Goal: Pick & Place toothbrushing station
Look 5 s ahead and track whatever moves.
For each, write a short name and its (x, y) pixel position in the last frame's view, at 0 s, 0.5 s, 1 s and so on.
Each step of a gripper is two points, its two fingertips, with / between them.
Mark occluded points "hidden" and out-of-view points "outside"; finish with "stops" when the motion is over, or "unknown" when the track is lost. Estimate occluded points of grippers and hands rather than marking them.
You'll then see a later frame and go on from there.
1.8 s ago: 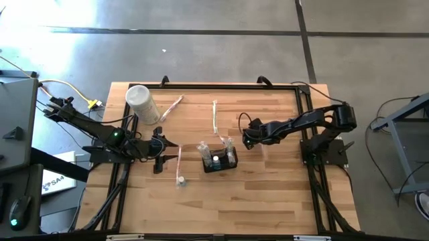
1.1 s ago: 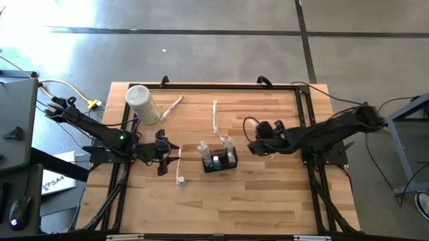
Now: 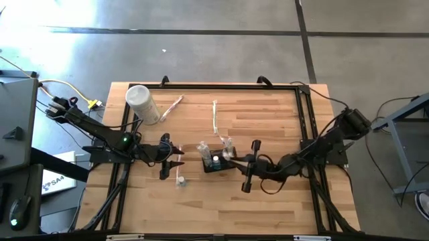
wrapped white toothbrush: (231, 161) (239, 155) (233, 155) (228, 155) stops
robot's left gripper: (184, 154)/(185, 163) (185, 156)/(185, 165) (188, 159)/(186, 169) (190, 162)/(188, 171) (191, 167)/(189, 177) (192, 167)/(189, 177) (192, 167)/(189, 177) (189, 159)/(188, 169) (175, 160)/(177, 169) (177, 162)/(181, 169) (172, 159)/(176, 166)
robot's right gripper: (227, 159)/(228, 159) (236, 153)/(236, 152) (232, 152)/(232, 151) (226, 154)/(226, 154) (225, 155)/(225, 154) (225, 156)/(225, 152) (227, 158)/(227, 150) (233, 164)/(232, 155) (238, 177)/(236, 168) (238, 179)/(236, 169) (239, 181)/(237, 172)

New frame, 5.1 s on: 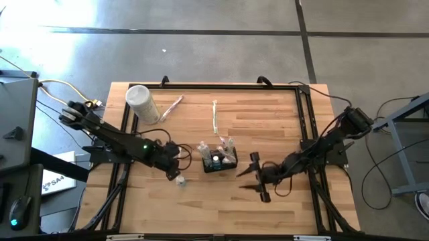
small white-capped mouthwash bottle: (182, 181) (182, 181) (182, 181) (182, 181) (182, 181) (182, 181) (182, 181) (182, 181) (182, 180) (182, 181) (191, 192)
robot's left gripper: (171, 157)/(175, 164) (165, 168)/(168, 174) (167, 172)/(169, 178) (169, 176)/(172, 183) (174, 189)/(176, 196) (177, 183)/(180, 193) (178, 178)/(184, 192) (182, 172)/(191, 184) (182, 174)/(188, 184) (184, 178)/(185, 181) (195, 190)/(196, 193)
robot's right gripper: (239, 187)/(237, 177) (220, 189)/(219, 180) (212, 190)/(210, 176) (212, 190)/(210, 175) (213, 190)/(211, 175) (214, 190)/(212, 175) (214, 190)/(212, 175) (215, 192)/(212, 177) (215, 192)/(213, 178) (216, 191)/(213, 178) (211, 195)/(209, 182)

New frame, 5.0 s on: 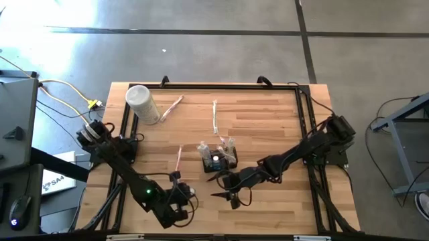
small white-capped mouthwash bottle: (191, 192) (201, 192) (207, 190) (210, 189) (212, 187) (213, 183) (216, 176) (219, 171) (222, 173) (223, 164) (221, 160)
robot's left gripper: (195, 190)/(196, 193) (204, 190)/(205, 193) (210, 187)/(210, 190) (211, 184)/(212, 187) (212, 183)/(212, 186) (213, 176)/(214, 192) (199, 174)/(202, 190) (193, 174)/(196, 190) (185, 179)/(187, 195) (185, 177)/(188, 193) (183, 176)/(186, 191)
robot's right gripper: (211, 195)/(209, 182) (207, 195)/(204, 182) (208, 197)/(204, 185) (208, 195)/(204, 184) (206, 189)/(205, 185) (207, 188)/(206, 183) (214, 177)/(214, 172) (213, 168)/(214, 163) (224, 174)/(226, 169) (219, 159)/(221, 155) (219, 156)/(221, 152)

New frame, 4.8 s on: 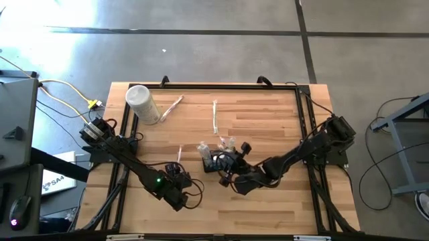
robot's left gripper: (183, 176)/(186, 191) (183, 176)/(187, 192) (183, 176)/(187, 191) (183, 176)/(187, 192) (183, 177)/(187, 192) (184, 177)/(187, 192) (184, 177)/(187, 192) (180, 183)/(183, 198) (169, 170)/(174, 185) (168, 165)/(176, 179) (168, 157)/(178, 168)
robot's right gripper: (218, 156)/(221, 153) (217, 159)/(219, 155) (217, 159)/(220, 156) (221, 158)/(223, 155) (219, 159)/(222, 156) (218, 160)/(222, 156) (219, 161)/(222, 157) (216, 158)/(219, 154) (224, 179)/(225, 174) (234, 187)/(235, 181) (234, 187)/(235, 181)

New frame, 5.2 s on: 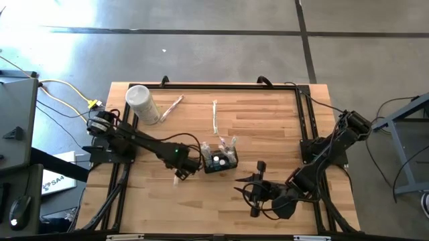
wrapped pink toothbrush: (178, 165) (178, 167) (178, 168) (158, 173) (153, 187) (179, 201) (204, 208) (212, 197) (215, 193) (216, 194) (221, 194)
robot's left gripper: (168, 159)/(178, 169) (168, 165)/(178, 175) (166, 173)/(168, 177) (147, 175)/(147, 176) (148, 189)/(149, 189) (180, 194)/(180, 194) (204, 202)/(204, 202) (212, 194)/(212, 194) (215, 190)/(214, 190) (215, 192)/(214, 191) (216, 205)/(213, 202)
robot's right gripper: (234, 187)/(235, 181) (234, 187)/(236, 181) (235, 187)/(236, 181) (235, 187)/(236, 181) (234, 187)/(235, 181) (224, 194)/(224, 188) (220, 204)/(220, 191) (216, 209)/(215, 195) (217, 205)/(217, 200) (217, 200)/(216, 199) (216, 194)/(216, 194)

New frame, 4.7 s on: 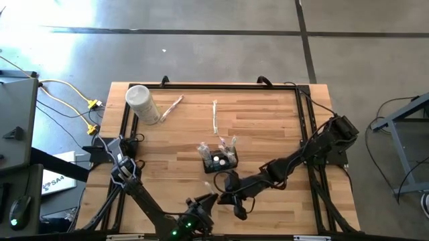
wrapped pink toothbrush: (217, 195) (225, 194) (233, 193) (234, 189) (234, 187) (234, 187) (232, 186) (213, 181) (185, 169) (180, 160) (184, 158)
robot's left gripper: (217, 195)/(215, 194) (212, 213)/(210, 210) (195, 181)/(199, 192) (212, 181)/(215, 194) (230, 177)/(231, 191) (232, 176)/(233, 190) (232, 182)/(232, 183) (217, 183)/(217, 183) (184, 169)/(184, 169) (180, 145)/(180, 145) (198, 157)/(198, 158)
robot's right gripper: (217, 200)/(217, 199) (218, 187)/(218, 186) (222, 187)/(222, 186) (224, 181)/(224, 180) (224, 181)/(224, 180) (224, 181)/(224, 180) (224, 181)/(224, 180) (230, 185)/(234, 172) (240, 191)/(245, 176) (238, 187)/(243, 172) (234, 182)/(239, 168)

